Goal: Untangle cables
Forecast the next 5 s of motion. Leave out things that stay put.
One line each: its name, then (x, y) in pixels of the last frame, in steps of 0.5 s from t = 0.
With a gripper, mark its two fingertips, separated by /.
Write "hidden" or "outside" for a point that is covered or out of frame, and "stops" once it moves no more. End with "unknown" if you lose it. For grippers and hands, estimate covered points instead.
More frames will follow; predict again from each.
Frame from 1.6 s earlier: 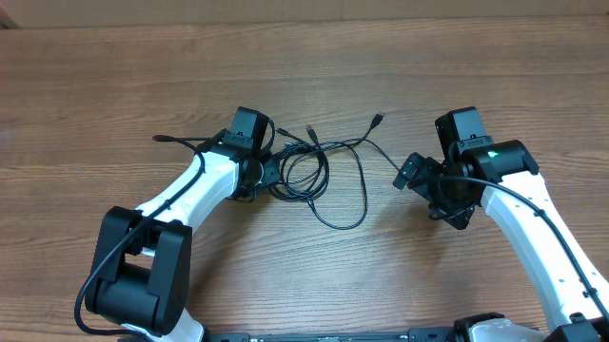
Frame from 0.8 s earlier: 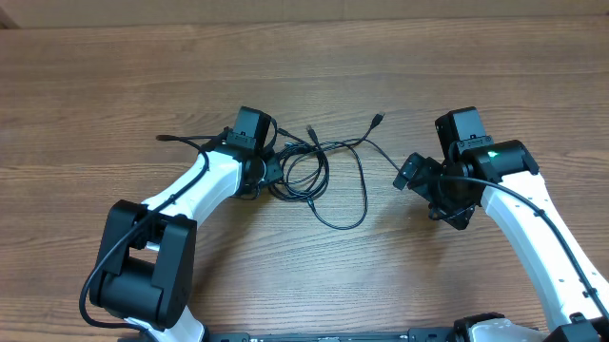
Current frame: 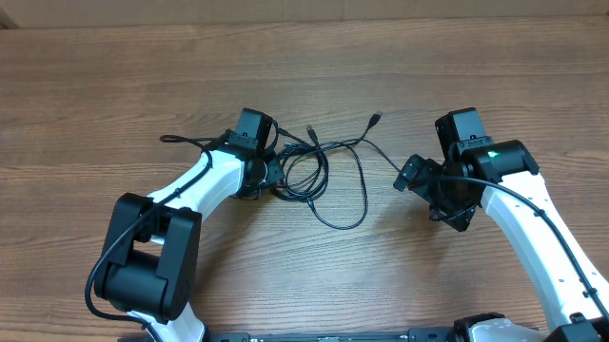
tangled black cables: (319, 172) (322, 176) (326, 177) (330, 164) (340, 158) (345, 153) (336, 163) (325, 167) (316, 167) (320, 170) (328, 173)
robot's left gripper: (267, 180)/(268, 179) (264, 178)/(265, 178) (291, 176)/(291, 176) (309, 137)/(309, 137) (333, 130)/(333, 130) (352, 123)/(352, 123) (327, 138)/(328, 138) (297, 141)/(297, 141) (296, 141)/(296, 141) (310, 145)/(310, 145) (318, 152)/(318, 152)
robot's right gripper: (398, 188)/(438, 215) (403, 190)/(432, 209) (396, 193)/(406, 199) (375, 177)/(405, 189) (372, 161)/(400, 171) (364, 160)/(389, 171) (374, 165)/(401, 175) (369, 169)/(396, 177) (357, 168)/(368, 170) (351, 148)/(356, 156) (353, 142)/(355, 150)

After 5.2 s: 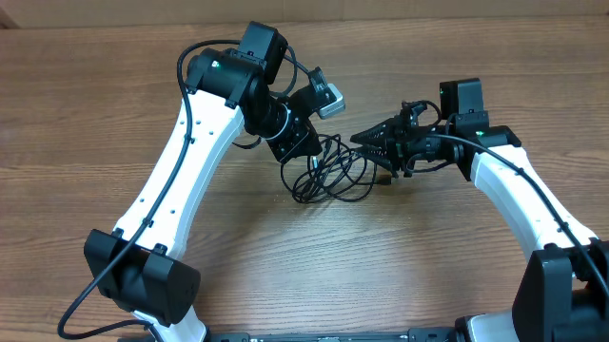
tangled black cables: (329, 174) (333, 173) (337, 176) (345, 188) (355, 203) (356, 215) (342, 217) (344, 181) (343, 177) (338, 175) (327, 178)
robot's left gripper: (319, 151)/(320, 151) (326, 150)/(326, 150) (337, 157)/(337, 158) (333, 173)/(333, 173) (326, 214)/(327, 214) (332, 222)/(332, 222) (283, 239)/(284, 239) (297, 155)/(300, 156) (310, 157)/(311, 157) (295, 157)/(296, 157) (264, 166)/(278, 169)
robot's right gripper: (354, 143)/(356, 150) (351, 145)/(354, 154) (352, 141)/(355, 150) (351, 131)/(357, 144) (361, 169)/(371, 180) (378, 207)/(387, 213) (373, 218)/(382, 224) (372, 213)/(380, 218) (350, 185)/(356, 188) (325, 199)/(331, 202) (345, 196)/(347, 198)

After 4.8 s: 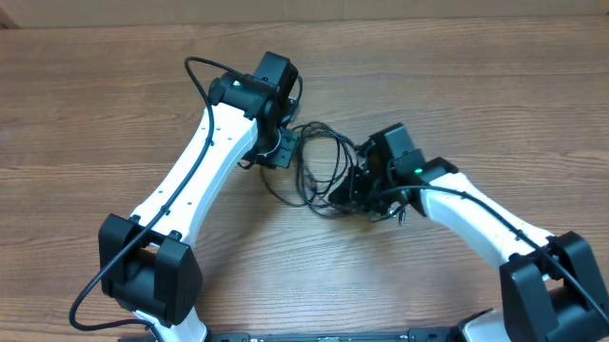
robot's left gripper: (272, 161)/(274, 161) (273, 146)/(291, 149) (284, 168)/(301, 169) (284, 160)/(301, 159) (280, 163)/(307, 157) (277, 165)/(310, 157) (275, 174)/(309, 165) (273, 165)/(294, 158) (272, 161)/(296, 155) (270, 151)/(292, 143) (266, 155)/(283, 145)
robot's right gripper: (333, 199)/(335, 200) (350, 197)/(352, 198) (341, 187)/(373, 202) (341, 186)/(375, 202) (340, 186)/(375, 202) (340, 186)/(375, 202) (340, 186)/(375, 202) (336, 187)/(369, 206) (336, 187)/(368, 206) (339, 171)/(367, 186) (357, 164)/(389, 179)

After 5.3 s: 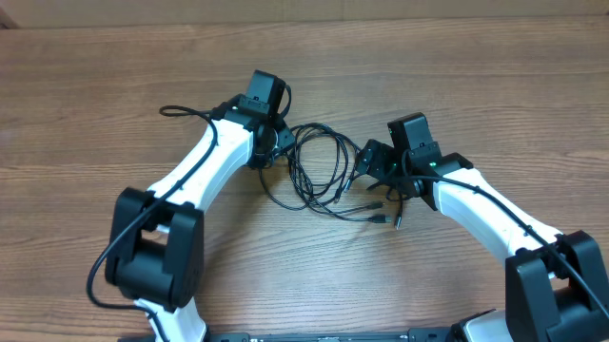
tangled black cables: (326, 180) (326, 180) (326, 180) (326, 177) (332, 167) (337, 161) (340, 160) (340, 164) (345, 168) (356, 170) (366, 173)
robot's left gripper: (269, 155)/(285, 144) (277, 165)/(293, 153) (280, 166)/(294, 156) (287, 156)/(287, 156) (320, 122)/(320, 122) (340, 103)/(340, 103) (345, 104)/(345, 103) (348, 104)/(349, 104) (343, 109)/(350, 102) (330, 148)/(341, 147) (289, 152)/(305, 151)
robot's right gripper: (360, 160)/(392, 175) (360, 161)/(392, 176) (360, 161)/(392, 176) (360, 161)/(392, 176) (346, 162)/(363, 167) (343, 136)/(348, 137) (339, 137)/(343, 137) (339, 126)/(340, 126) (367, 137)/(367, 137) (382, 162)/(382, 162) (361, 132)/(361, 132)

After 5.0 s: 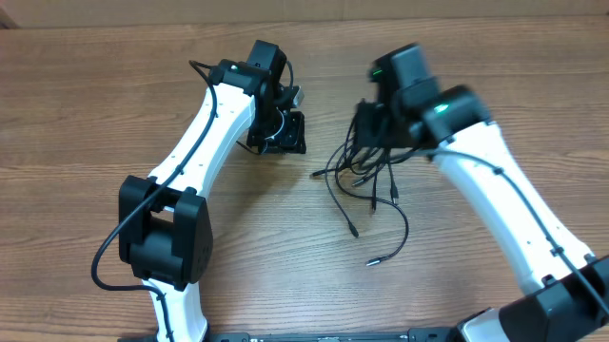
tangled black cables: (366, 173) (360, 176) (355, 177) (352, 176) (348, 175) (349, 169) (353, 160) (351, 159) (350, 161) (353, 161) (357, 161)
robot's left gripper: (289, 152)/(305, 151) (305, 143)/(322, 140) (328, 145)/(344, 142) (332, 159)/(333, 159) (323, 162)/(323, 162) (319, 171)/(319, 171) (314, 186)/(334, 190) (314, 165)/(330, 170) (292, 146)/(308, 151) (316, 131)/(334, 140) (314, 138)/(334, 145)
robot's right gripper: (361, 132)/(361, 132) (345, 123)/(345, 123) (339, 128)/(339, 128) (349, 131)/(349, 131) (407, 128)/(407, 128) (389, 95)/(389, 95) (376, 46)/(376, 46) (372, 63)/(372, 63) (361, 77)/(361, 77) (368, 78)/(368, 78) (385, 71)/(385, 71)

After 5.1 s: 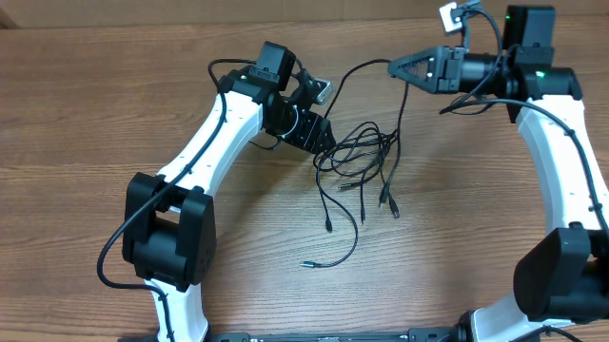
tangled black cables: (358, 161) (358, 161) (357, 158) (360, 171) (373, 200) (377, 206) stops
robot's left gripper: (313, 137)/(333, 144) (324, 135)/(330, 137) (311, 147)/(311, 147) (311, 66)/(311, 66) (262, 49)/(271, 51) (309, 124)/(316, 123) (361, 159)/(374, 161) (352, 163)/(358, 165) (345, 156)/(373, 164) (301, 114)/(330, 114) (276, 119)/(310, 116)
robot's right gripper: (392, 70)/(392, 70) (393, 70)/(393, 70) (405, 77)/(405, 77) (461, 103)/(471, 107) (447, 110)/(481, 125) (446, 151)/(460, 159) (418, 205)/(418, 205) (405, 214)/(405, 214) (405, 196)/(405, 196) (386, 119)/(386, 119) (372, 139)/(404, 146)

